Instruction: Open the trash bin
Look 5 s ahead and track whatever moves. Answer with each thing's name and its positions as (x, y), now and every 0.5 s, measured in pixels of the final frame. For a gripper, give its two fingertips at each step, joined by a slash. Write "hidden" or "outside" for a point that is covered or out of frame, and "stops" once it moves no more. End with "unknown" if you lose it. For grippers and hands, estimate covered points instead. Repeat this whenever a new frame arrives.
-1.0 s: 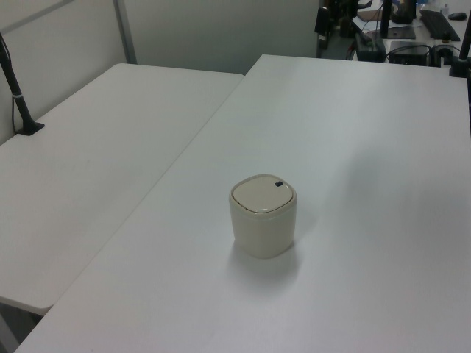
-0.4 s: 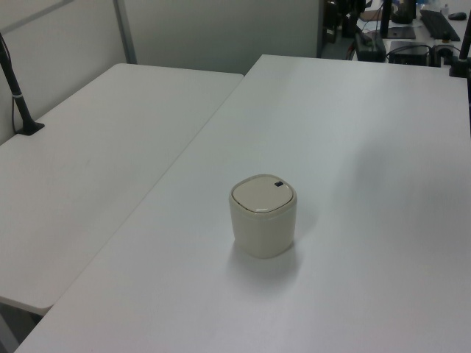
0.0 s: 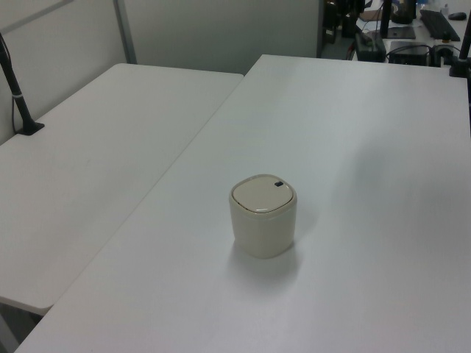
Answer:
gripper: (350, 33)/(331, 43) (347, 35)/(329, 47) (341, 41)/(326, 53) (338, 43)/(324, 56) (336, 47)/(325, 57) (334, 49)/(329, 53) (326, 48)/(326, 50) (313, 64)/(314, 66) (303, 108)/(306, 110) (294, 155)/(297, 158) (275, 187)/(278, 189)

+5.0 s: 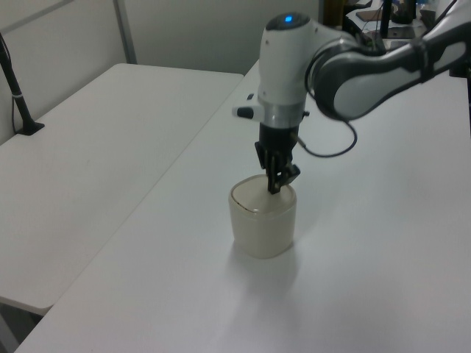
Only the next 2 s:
gripper: (273, 189)/(275, 191) (266, 190)/(269, 192) (288, 143)/(295, 152) (321, 107)/(317, 131) (319, 89)/(306, 110)

